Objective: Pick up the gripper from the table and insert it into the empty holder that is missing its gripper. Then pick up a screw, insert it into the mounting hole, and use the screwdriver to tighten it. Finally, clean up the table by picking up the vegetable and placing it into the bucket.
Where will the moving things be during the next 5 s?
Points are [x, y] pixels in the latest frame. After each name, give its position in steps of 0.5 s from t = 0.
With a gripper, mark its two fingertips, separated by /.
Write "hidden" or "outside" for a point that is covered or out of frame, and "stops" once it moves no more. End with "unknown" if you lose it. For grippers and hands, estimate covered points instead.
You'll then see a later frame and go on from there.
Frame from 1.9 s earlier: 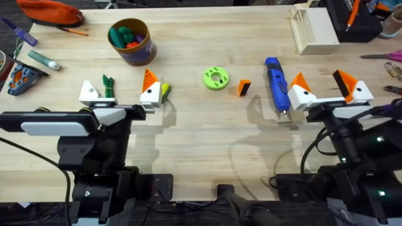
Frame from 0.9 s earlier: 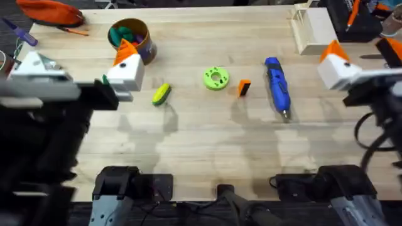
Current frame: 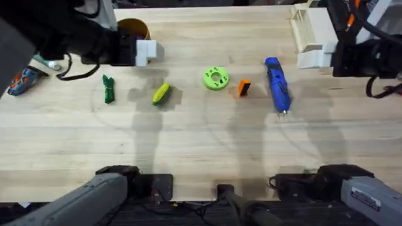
left gripper: [96, 59]/[151, 65] [122, 67]/[163, 83] [141, 79]/[175, 97] [150, 86]/[170, 100] [153, 88]/[165, 100] [138, 68]/[151, 76] [119, 51]/[159, 66] [82, 39]/[157, 52] [49, 25]/[145, 30] [45, 3]/[142, 0] [70, 26]/[154, 27]

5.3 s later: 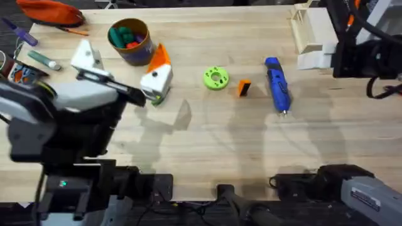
left gripper: [85, 40]/[161, 43] [91, 47]/[169, 58] [117, 58]/[187, 85] [153, 75]/[206, 116] [170, 89]/[211, 133] stops

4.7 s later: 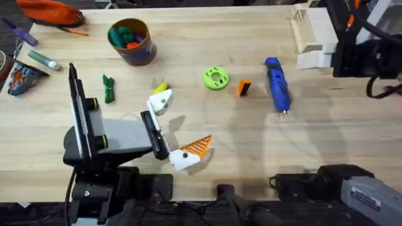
right gripper: [303, 65]/[357, 65] [301, 64]/[355, 63] [278, 67]/[323, 66] [255, 75]/[292, 75] [238, 82]/[272, 82] [233, 86]/[266, 85] [232, 86]/[265, 84] [232, 87]/[265, 85] [230, 86]/[263, 85] [230, 86]/[261, 85] [232, 88]/[260, 87]

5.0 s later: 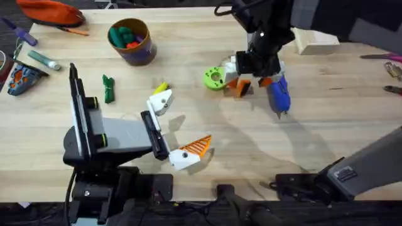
orange gripper finger with black pad: [244, 88] [244, 88] [245, 88] [245, 88] [247, 72] [249, 55] [232, 61] [216, 81] [211, 91] [210, 92] [209, 82]
right gripper: [232, 88]/[260, 87] [237, 89]/[254, 88] [242, 89]/[249, 89] [242, 89]/[249, 89] [243, 71]/[248, 74] [243, 54]/[247, 59] [231, 60]/[233, 65] [221, 81]/[222, 86] [220, 89]/[222, 94] [219, 89]/[222, 95] [219, 80]/[222, 85]

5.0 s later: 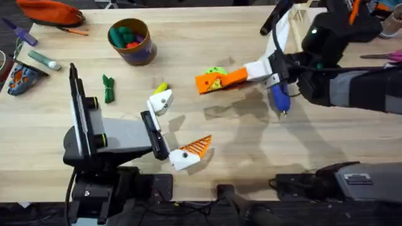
orange gripper finger with black pad: [209, 82] [204, 92] [197, 98] [190, 103] [188, 103] [186, 101] [183, 103] [180, 103] [177, 102] [173, 101] [172, 101]
right gripper: [219, 80]/[222, 85] [212, 90]/[215, 95] [206, 94]/[209, 100] [200, 98]/[203, 104] [198, 98]/[201, 104] [196, 96]/[199, 103] [192, 98]/[196, 104] [189, 98]/[192, 104] [186, 97]/[190, 103] [183, 96]/[186, 103] [180, 96]/[184, 103]

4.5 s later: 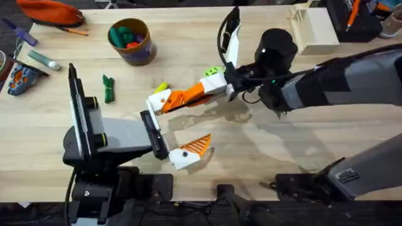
right gripper: [183, 96]/[186, 103] [180, 96]/[184, 103] [178, 97]/[181, 103] [176, 97]/[179, 103] [176, 96]/[179, 103] [175, 96]/[179, 102] [175, 95]/[178, 102] [173, 94]/[177, 101] [173, 93]/[177, 101] [173, 92]/[177, 100] [170, 90]/[179, 102]

